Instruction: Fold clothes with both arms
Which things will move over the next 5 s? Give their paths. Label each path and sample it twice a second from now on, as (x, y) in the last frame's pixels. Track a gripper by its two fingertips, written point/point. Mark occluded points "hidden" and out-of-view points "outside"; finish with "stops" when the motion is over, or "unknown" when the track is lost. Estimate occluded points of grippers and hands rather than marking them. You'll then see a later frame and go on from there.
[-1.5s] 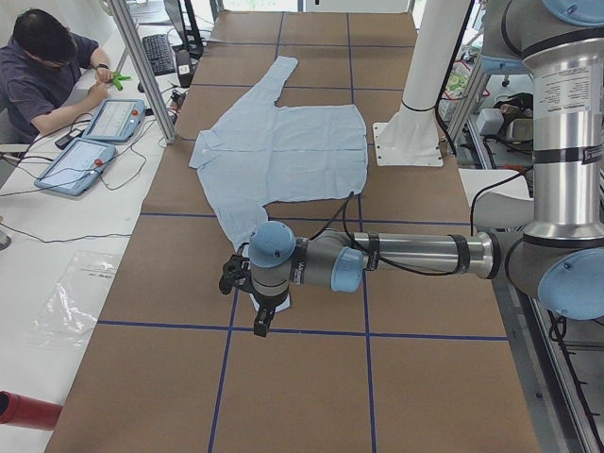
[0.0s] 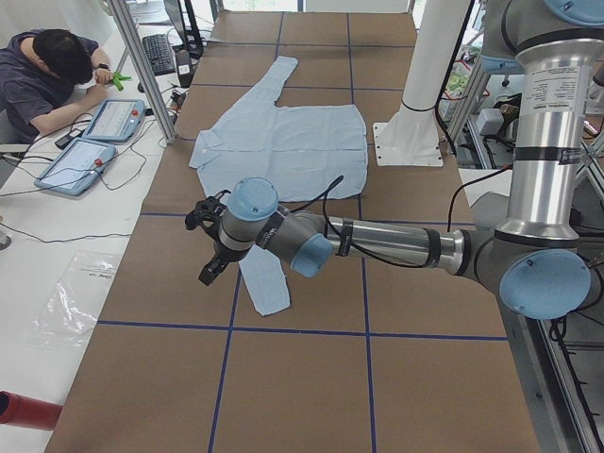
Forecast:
robot's left gripper: (211, 281)/(234, 256) (196, 277)/(222, 254) stops
robot's right gripper: (301, 2)/outside (296, 4)/outside (290, 25)/(292, 18) (289, 49)/(293, 44) (291, 58)/(294, 53) (289, 62)/(292, 57) (289, 63)/(292, 58) (290, 64)/(292, 60) (289, 62)/(290, 62) (276, 53)/(276, 53) (253, 71)/(253, 71)

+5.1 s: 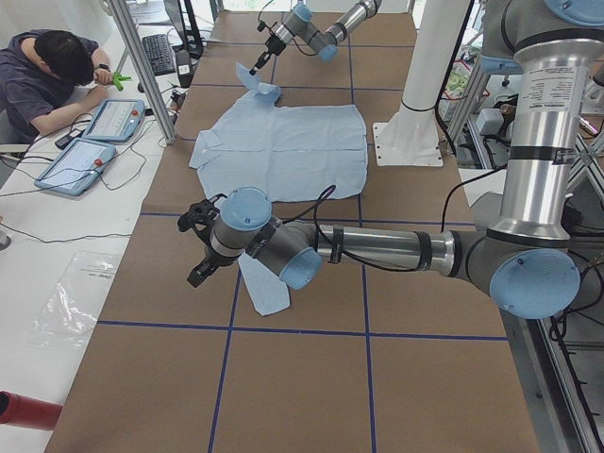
robot's left gripper: (199, 280)/(224, 257) (199, 281)/(224, 258) (199, 282)/(224, 259) (199, 284)/(225, 260) (198, 283)/(224, 259) (192, 268)/(218, 244) (228, 241)/(248, 218) (261, 260)/(271, 234) (267, 290)/(273, 266) (271, 300)/(275, 283) (276, 301)/(280, 284)
robot's right gripper: (250, 77)/(250, 77) (242, 114)/(242, 114) (256, 140)/(256, 140) (263, 150)/(263, 150) (262, 148)/(263, 143) (240, 113)/(245, 103) (248, 62)/(250, 53) (258, 32)/(258, 23) (263, 25)/(263, 17) stops

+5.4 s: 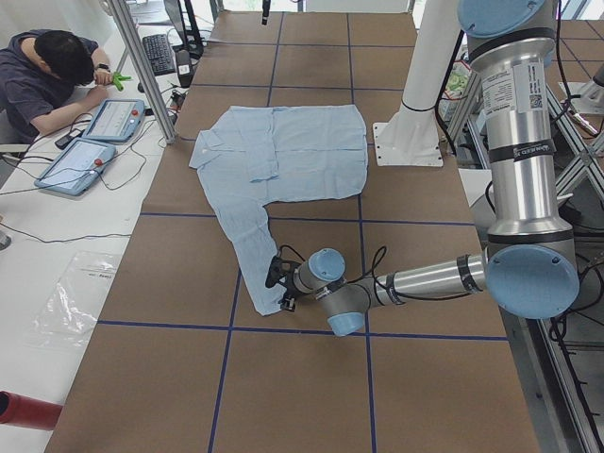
light blue shirt: (274, 170) (274, 170) (274, 170) (274, 170) (274, 170) (274, 170) (274, 169) (274, 164) (275, 161) stops
robot's left gripper: (281, 302)/(285, 286) (285, 305)/(289, 289) (286, 308)/(290, 292) (286, 306)/(289, 294) (287, 307)/(289, 299) (288, 301)/(288, 301) (285, 277)/(285, 277) (269, 220)/(269, 220) (243, 160)/(243, 159) (244, 111)/(244, 111) (264, 110)/(264, 110)

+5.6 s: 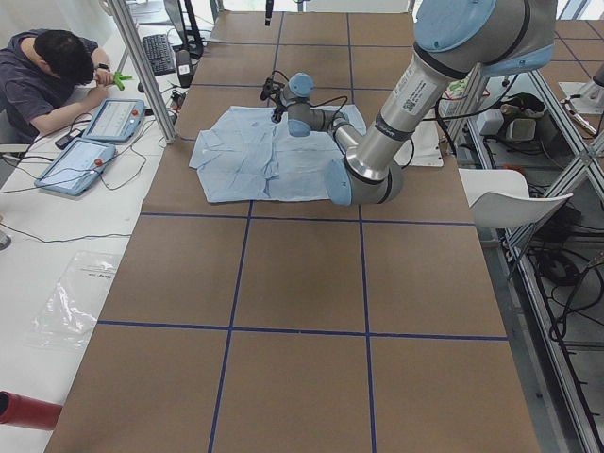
robot's left gripper: (274, 117)/(278, 105) (276, 128)/(286, 111) (288, 149)/(298, 131) (314, 173)/(318, 153) (339, 191)/(341, 172) (348, 195)/(349, 180) (353, 194)/(353, 187) (353, 194)/(354, 187) stops
robot's right gripper: (267, 27)/(268, 19) (269, 35)/(270, 28) (290, 53)/(292, 46) (314, 72)/(317, 64) (321, 76)/(324, 68) stops

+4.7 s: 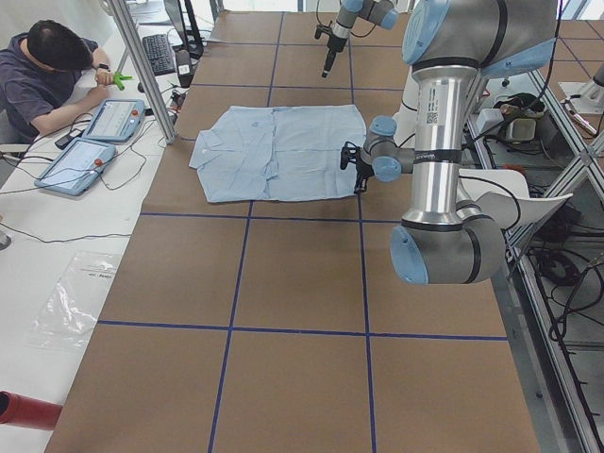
robot's left gripper: (356, 194)/(356, 189) (356, 191)/(356, 191) (356, 187)/(356, 187) (355, 181)/(355, 181) (354, 180)/(354, 180) (354, 180)/(354, 180) (354, 179)/(354, 179) (354, 178)/(354, 178) (354, 178)/(354, 177) (355, 173)/(355, 173) (367, 149)/(367, 149)
robot's right gripper: (323, 79)/(325, 70) (325, 80)/(327, 71) (334, 87)/(336, 79) (343, 99)/(345, 93) (347, 105)/(348, 100) (350, 108)/(350, 103) (352, 109)/(352, 105) (352, 108)/(352, 106) (352, 108)/(352, 107) (348, 101)/(348, 101) (358, 68)/(358, 68)

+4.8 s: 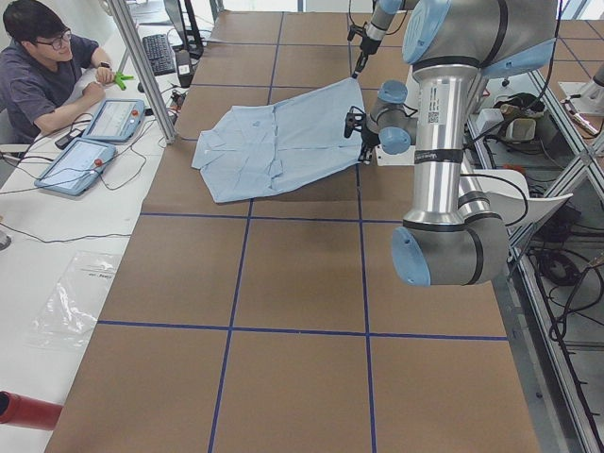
light blue shirt: (281, 143) (281, 147) (281, 150) (279, 152) (275, 152) (271, 152) stops
robot's left gripper: (360, 161)/(360, 161) (374, 130)/(374, 130) (337, 124)/(337, 124) (286, 137)/(286, 136) (259, 158)/(259, 158) (244, 177)/(244, 177) (241, 184)/(241, 184) (236, 185)/(236, 185) (234, 186)/(241, 177) (255, 198)/(265, 181) (291, 199)/(297, 181)
robot's right gripper: (353, 81)/(353, 81) (359, 58)/(359, 58) (341, 49)/(341, 49) (302, 56)/(302, 56) (270, 76)/(270, 76) (257, 91)/(257, 91) (256, 95)/(256, 95) (256, 94)/(256, 94) (254, 92)/(258, 85) (256, 87)/(262, 77) (256, 87)/(262, 77)

